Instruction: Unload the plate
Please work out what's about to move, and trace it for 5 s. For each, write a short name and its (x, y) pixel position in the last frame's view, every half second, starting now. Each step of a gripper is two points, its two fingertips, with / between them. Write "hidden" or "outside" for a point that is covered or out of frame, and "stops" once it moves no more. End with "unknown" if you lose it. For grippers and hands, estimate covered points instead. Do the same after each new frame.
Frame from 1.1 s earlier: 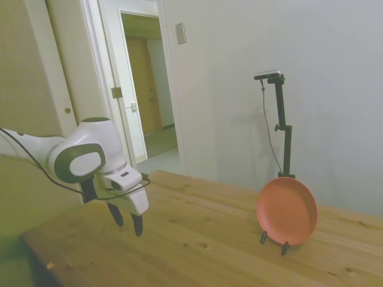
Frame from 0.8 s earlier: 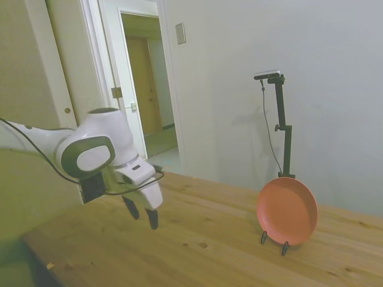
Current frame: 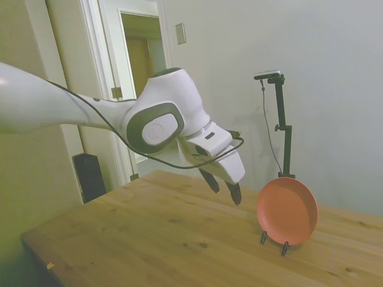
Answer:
orange plate: (287, 211) (287, 211) (287, 211) (287, 211) (287, 211) (287, 211) (287, 211) (289, 211) (297, 212) (297, 193) (251, 189)
black wire plate stand: (284, 224) (284, 224) (284, 224) (284, 224) (284, 224) (284, 224) (284, 224) (286, 224) (296, 225) stops
gripper: (238, 202)/(218, 191) (292, 183)/(274, 169) (285, 178)/(268, 165) (273, 182)/(262, 162) (286, 187)/(278, 165) (292, 188)/(285, 166) (293, 188)/(287, 168) (291, 186)/(289, 177) (290, 181)/(290, 180) (289, 162)/(289, 162) (245, 142)/(245, 142)

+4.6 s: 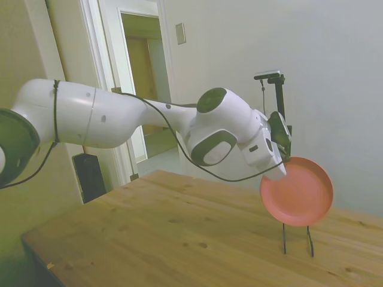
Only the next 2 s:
orange plate: (297, 191) (246, 189) (230, 209) (236, 243) (238, 245)
gripper: (287, 159)/(287, 159) (239, 144)/(239, 144) (226, 195)/(226, 195) (233, 217)/(233, 217) (235, 218)/(235, 217)

